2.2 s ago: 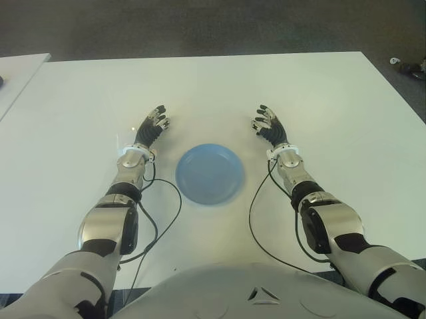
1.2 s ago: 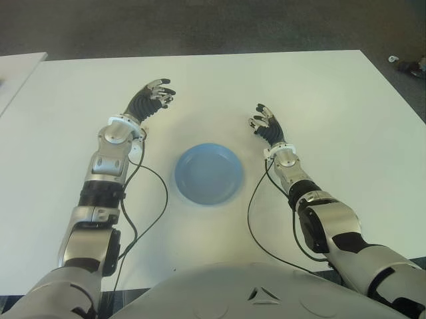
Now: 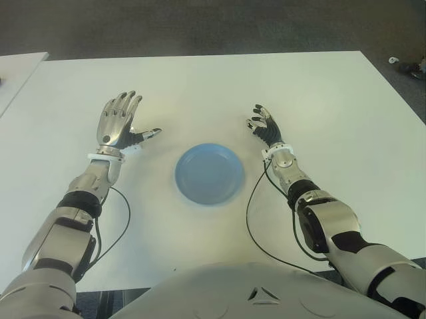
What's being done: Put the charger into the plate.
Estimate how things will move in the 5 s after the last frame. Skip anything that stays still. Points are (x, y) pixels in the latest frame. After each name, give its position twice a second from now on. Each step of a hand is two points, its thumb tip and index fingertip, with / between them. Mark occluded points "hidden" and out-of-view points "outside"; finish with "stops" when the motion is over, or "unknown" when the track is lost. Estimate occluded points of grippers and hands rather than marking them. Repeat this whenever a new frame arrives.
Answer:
left robot hand: (161, 130)/(141, 96) (157, 136)/(139, 105) (152, 142)/(137, 113) (146, 148)/(132, 119) (139, 154)/(126, 124) (136, 158)/(123, 130) (138, 154)/(125, 128) (140, 150)/(127, 124) (143, 148)/(131, 120) (146, 145)/(134, 117) (146, 151)/(138, 119)

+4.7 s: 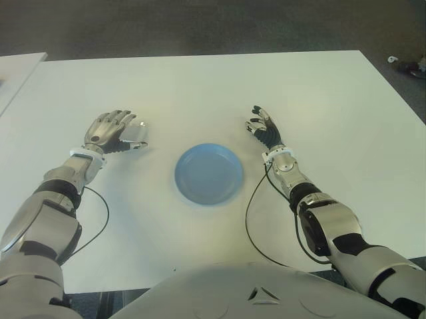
left robot hand: (147, 144)/(136, 116) (145, 154)/(139, 121) (143, 163)/(140, 126) (141, 163)/(139, 126) (143, 155)/(139, 120) (145, 151)/(140, 116) (148, 147)/(142, 114) (150, 150)/(144, 117) (150, 150)/(144, 119) stops

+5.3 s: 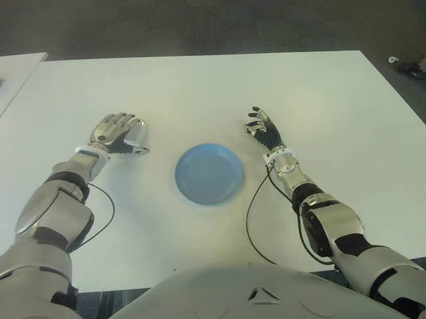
white charger: (132, 135) (133, 135) (133, 135) (132, 135) (131, 137) (128, 139) (124, 144) (121, 151) (118, 158) stops
left robot hand: (149, 150)/(140, 121) (150, 150)/(137, 122) (150, 149)/(136, 123) (149, 149)/(134, 122) (150, 150)/(135, 124) (150, 151)/(136, 127) (149, 151)/(137, 130) (149, 150)/(137, 132) (149, 141)/(135, 127) (157, 127)/(139, 115) (166, 122)/(145, 109)

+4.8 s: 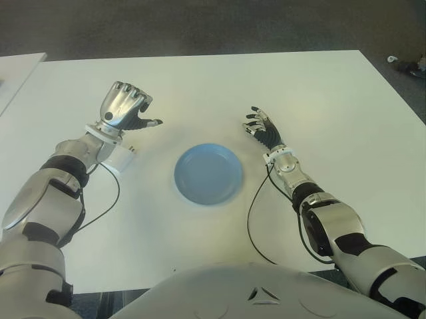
white charger: (118, 158) (118, 158) (118, 158) (118, 158) (118, 158) (118, 158) (118, 158) (118, 158) (118, 154) (117, 150) (116, 146)
left robot hand: (162, 122)/(143, 110) (161, 124)/(139, 108) (153, 129)/(128, 106) (144, 133)/(118, 104) (141, 139)/(112, 109) (142, 146)/(110, 121) (142, 153)/(109, 133) (143, 155)/(109, 139) (142, 154)/(108, 139) (141, 153)/(108, 138) (139, 152)/(107, 137)

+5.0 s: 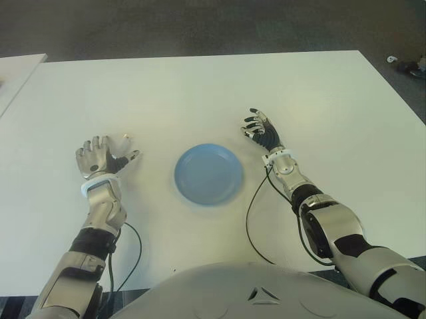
white charger: (116, 146) (115, 145) (115, 145) (117, 145) (120, 147) (126, 152) (134, 161) (140, 167) stops
left robot hand: (139, 152)/(106, 137) (138, 151)/(104, 136) (138, 152)/(105, 136) (140, 152)/(108, 135) (142, 154)/(114, 134) (142, 157)/(130, 137) (153, 176)/(142, 151) (159, 185)/(149, 158) (160, 184)/(150, 157) stops

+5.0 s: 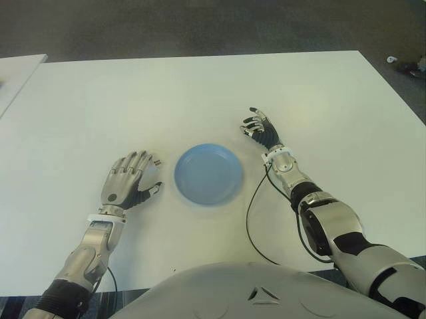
left robot hand: (161, 183)/(152, 155) (163, 176)/(152, 147) (165, 169)/(153, 138) (166, 165)/(152, 132) (162, 166)/(149, 136) (158, 170)/(144, 142) (154, 174)/(140, 148) (156, 175)/(140, 148) (157, 174)/(139, 146) (158, 173)/(138, 143) (158, 172)/(138, 142)

